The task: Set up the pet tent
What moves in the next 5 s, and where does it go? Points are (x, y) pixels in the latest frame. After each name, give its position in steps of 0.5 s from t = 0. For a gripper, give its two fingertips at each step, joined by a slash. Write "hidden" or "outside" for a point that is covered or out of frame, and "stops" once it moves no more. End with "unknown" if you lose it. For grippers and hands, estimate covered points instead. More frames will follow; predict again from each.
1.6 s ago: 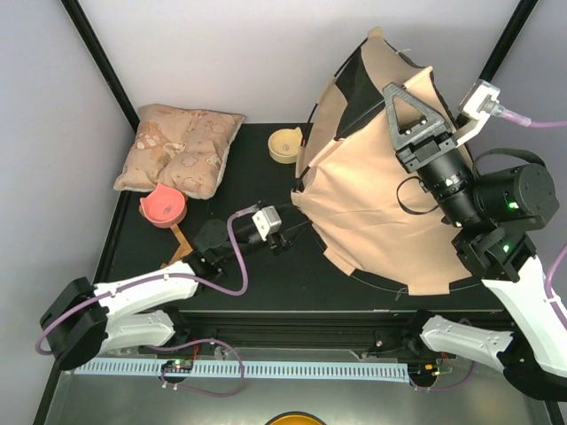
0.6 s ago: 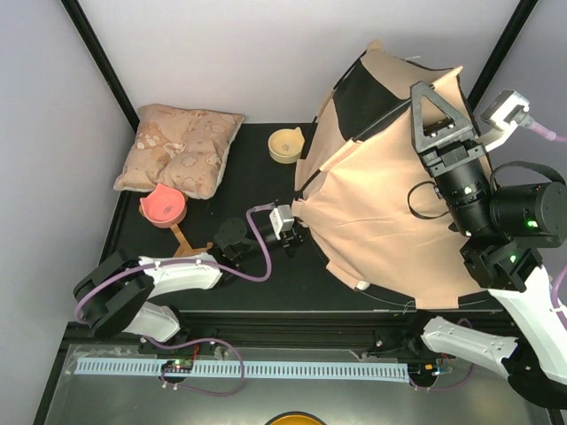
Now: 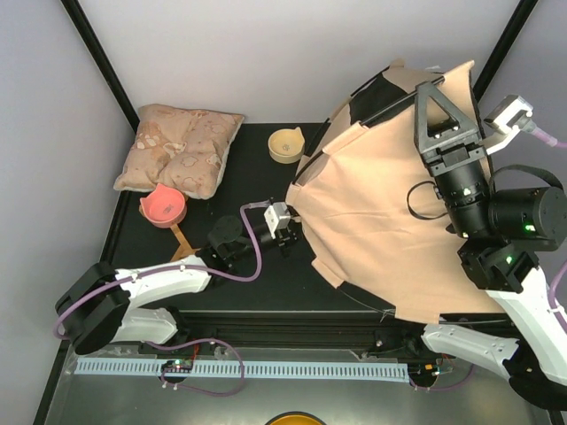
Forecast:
beige fabric pet tent: (399, 195) (343, 140) (281, 99) (246, 120) (242, 137) (239, 144) (239, 148) (241, 149) (260, 143) (260, 154) (234, 182)
robot's left gripper: (316, 217)/(316, 218) (309, 193)/(309, 193) (278, 173)/(278, 173) (255, 201)/(256, 201) (233, 215)/(234, 215) (230, 225)/(231, 225) (227, 228)/(227, 228) (228, 234)/(229, 233) (256, 215)/(256, 215) (255, 204)/(263, 205) (228, 215)/(251, 226)
robot's right gripper: (425, 84)/(422, 84) (405, 89)/(398, 93) (358, 156)/(368, 128) (323, 219)/(344, 214) (349, 235)/(365, 247) (361, 235)/(368, 251) (354, 232)/(357, 243) (358, 223)/(358, 224) (401, 164)/(402, 165) (421, 152)/(423, 152) (389, 171)/(390, 171)

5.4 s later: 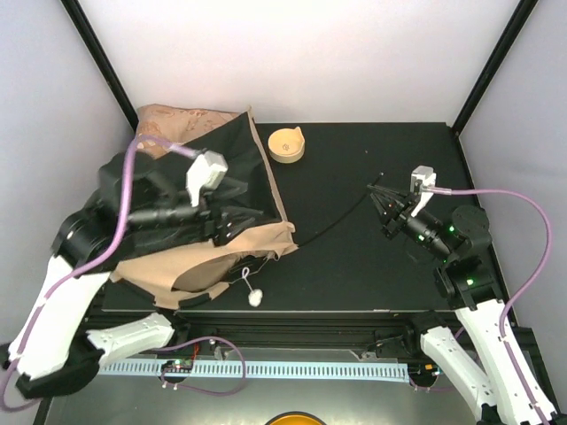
beige fabric pet tent: (204, 217) (209, 211) (211, 207) (211, 207) (222, 209) (225, 202) (225, 202) (225, 201) (225, 200) (227, 200) (237, 204)
robot's left gripper: (247, 187)/(262, 214) (283, 188)/(291, 223) (275, 205)/(281, 238) (286, 216)/(286, 216) (298, 190)/(298, 190) (304, 186)/(304, 186) (305, 187)/(305, 187) (306, 190)/(306, 190) (306, 192)/(306, 192) (311, 210)/(311, 210) (302, 193)/(308, 237)
robot's right gripper: (367, 188)/(368, 188) (362, 190)/(363, 189) (358, 191)/(359, 190) (355, 195)/(356, 194) (337, 208)/(337, 207) (316, 220)/(316, 219) (308, 223)/(308, 221) (307, 221)/(307, 219) (310, 219)/(310, 217) (315, 216)/(315, 215) (325, 204)/(326, 203)

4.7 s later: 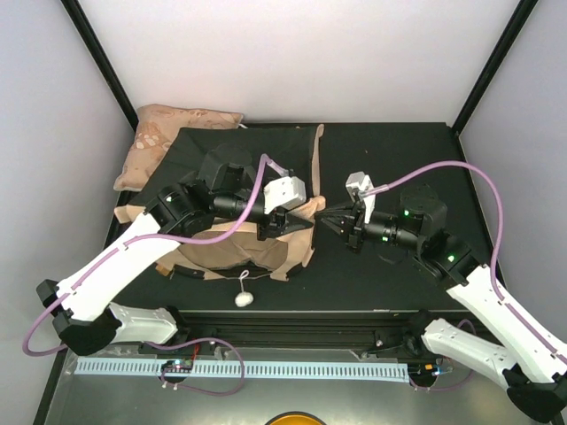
beige fabric pet tent: (229, 200) (243, 207) (329, 173) (412, 195) (416, 242) (415, 232) (416, 229) (397, 143) (296, 167) (293, 214) (298, 228)
robot's left gripper: (311, 211)/(312, 225) (275, 177)/(285, 229) (269, 179)/(278, 228) (296, 216)/(311, 244) (291, 254)/(309, 252) (319, 256)/(325, 252) (346, 266)/(346, 266) (315, 190)/(316, 190) (270, 169)/(271, 169) (277, 213)/(277, 213) (292, 200)/(294, 206)
robot's right gripper: (316, 215)/(317, 214) (337, 195)/(338, 194) (382, 158)/(383, 158) (418, 133)/(420, 133) (434, 134)/(435, 134) (434, 133)/(435, 134) (434, 132)/(434, 133) (454, 139)/(460, 148) (384, 185)/(402, 194) (341, 221)/(358, 204) (341, 222)/(356, 199)

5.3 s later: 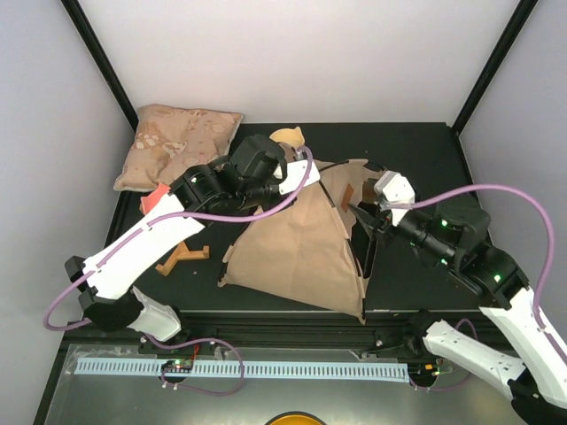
beige fabric pet tent: (299, 232) (299, 232) (299, 232) (306, 224) (317, 213) (330, 191) (355, 192) (377, 193) (377, 193) (378, 192) (383, 190)
peach patterned cushion: (180, 151) (180, 151) (180, 151) (180, 151) (180, 151) (180, 151) (180, 151) (180, 151) (184, 151) (218, 149) (269, 234)
robot's left gripper: (294, 182)/(294, 182) (272, 182)/(277, 188) (262, 211)/(269, 218) (236, 193)/(245, 198) (193, 169)/(207, 174) (166, 157)/(206, 156) (189, 154)/(223, 155) (187, 153)/(217, 156) (206, 157)/(206, 157) (212, 115)/(212, 115) (268, 227)/(269, 227)
robot's right gripper: (348, 204)/(369, 181) (349, 184)/(367, 152) (347, 174)/(350, 146) (340, 166)/(340, 157) (364, 142)/(365, 141) (421, 108)/(423, 107) (420, 136)/(423, 135) (378, 142)/(417, 124) (361, 140)/(384, 129) (324, 163)/(340, 154) (314, 217)/(330, 214)

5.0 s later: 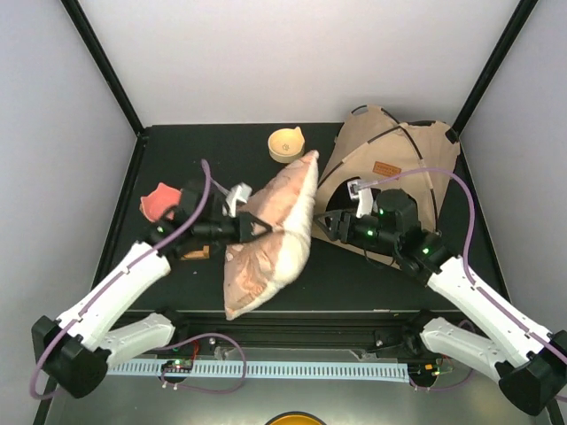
beige fabric pet tent: (383, 189) (383, 189) (383, 189) (383, 189) (394, 191) (399, 192) (400, 193) (400, 193) (395, 181) (381, 152) (379, 148)
peach patterned cushion: (270, 236) (284, 243) (282, 244) (278, 248) (293, 267) (323, 292) (365, 297) (410, 292) (390, 261) (369, 225) (372, 216)
robot's left gripper: (269, 229)/(270, 229) (254, 211)/(278, 210) (216, 253)/(244, 245) (247, 266)/(247, 266) (285, 269)/(285, 269) (317, 289)/(317, 289) (361, 299)/(361, 299) (412, 284)/(412, 284) (367, 248)/(367, 248) (355, 223)/(355, 223) (360, 220)/(360, 220)
robot's right gripper: (314, 217)/(330, 215) (328, 230)/(349, 228) (302, 242)/(325, 231) (293, 251)/(299, 247) (291, 255)/(292, 254) (315, 271)/(315, 271) (355, 280)/(356, 279) (410, 265)/(410, 265) (371, 238)/(371, 238) (365, 211)/(365, 211) (370, 213)/(375, 215)

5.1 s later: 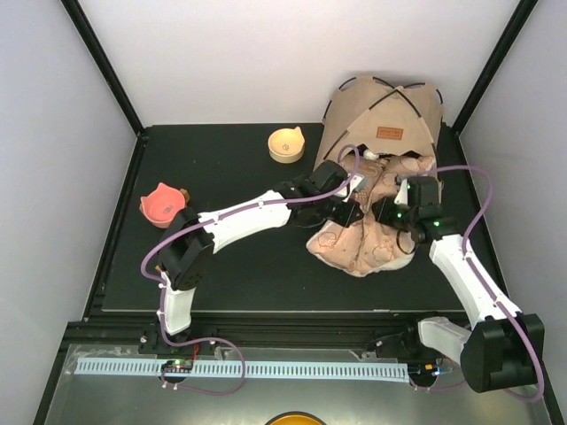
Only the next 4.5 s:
beige fabric pet tent: (379, 147) (377, 138) (379, 142) (378, 143) (376, 144) (374, 145) (366, 148) (354, 157) stops
peach patterned cushion: (372, 214) (388, 200) (384, 209) (380, 211) (374, 211) (370, 211) (356, 208) (347, 206) (354, 194) (345, 183)
robot's left gripper: (362, 217)/(362, 217) (374, 199)/(374, 199) (360, 210)/(372, 211) (333, 212)/(347, 217) (332, 221)/(334, 221) (343, 229)/(346, 230) (299, 177)/(319, 186) (286, 158)/(306, 167) (272, 161)/(293, 169) (278, 155)/(299, 164)
robot's right gripper: (373, 205)/(379, 207) (377, 175)/(406, 184) (374, 203)/(404, 210) (363, 209)/(394, 211) (347, 210)/(377, 207) (348, 211)/(367, 210) (353, 203)/(354, 203) (337, 197)/(338, 197) (356, 175)/(357, 175) (351, 163)/(354, 163)

